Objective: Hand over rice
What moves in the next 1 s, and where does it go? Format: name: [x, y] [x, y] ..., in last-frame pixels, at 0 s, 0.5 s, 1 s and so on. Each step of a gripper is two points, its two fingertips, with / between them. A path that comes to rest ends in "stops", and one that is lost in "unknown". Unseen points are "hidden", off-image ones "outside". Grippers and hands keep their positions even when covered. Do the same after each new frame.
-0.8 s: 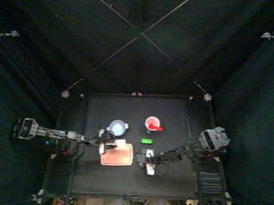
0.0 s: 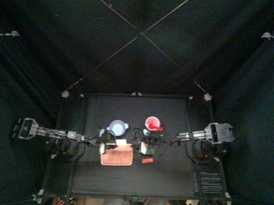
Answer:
robot's right gripper: [131, 147]/[132, 139] [125, 147]/[127, 138] [123, 147]/[124, 137]

